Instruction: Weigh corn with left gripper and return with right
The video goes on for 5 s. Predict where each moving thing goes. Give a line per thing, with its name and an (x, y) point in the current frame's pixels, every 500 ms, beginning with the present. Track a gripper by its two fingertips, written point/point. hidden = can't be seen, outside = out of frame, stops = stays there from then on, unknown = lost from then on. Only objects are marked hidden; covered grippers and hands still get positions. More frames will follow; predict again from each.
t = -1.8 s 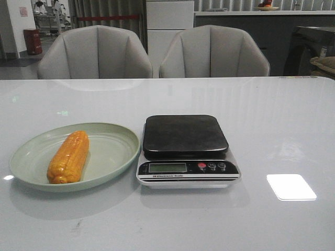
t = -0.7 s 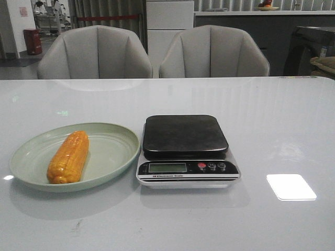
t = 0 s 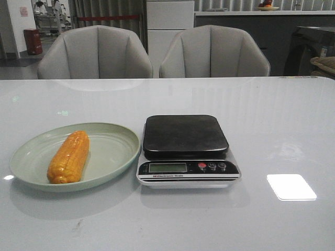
orange corn cob: (69, 157) (69, 157) (69, 157) (69, 157) (69, 157) (69, 158) (71, 141) (33, 63) (48, 33) (106, 74) (165, 117)
robot's left gripper: outside outside outside outside/(14, 70) (44, 131)/(83, 132) (59, 176)/(92, 176) (70, 161)/(89, 161) (29, 86)/(51, 84) (49, 62)/(70, 60) (156, 110)/(175, 108) (177, 139)/(200, 138)

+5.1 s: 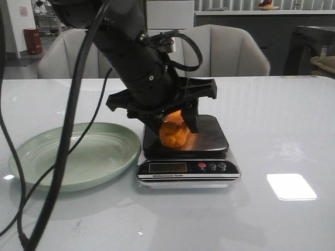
robot's left gripper: (177, 137)/(203, 135) (159, 93)/(189, 90) (58, 58)/(91, 57) outside outside outside stops
robot's right gripper: outside outside outside outside outside outside outside (256, 33)/(303, 39) (165, 61)/(205, 67) (151, 97)/(188, 103) (159, 138)/(191, 141)

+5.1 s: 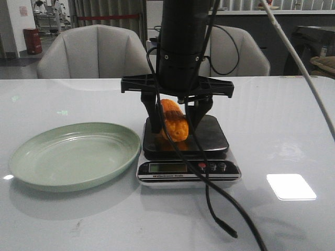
orange corn cob: (172, 120) (99, 115) (87, 133) (74, 151) (69, 159) stops
robot's right gripper: (159, 137)/(186, 139) (84, 132)/(115, 135) (58, 148)/(101, 150) (141, 74)/(179, 71) (207, 57)/(251, 54) (332, 17)/outside outside outside stops

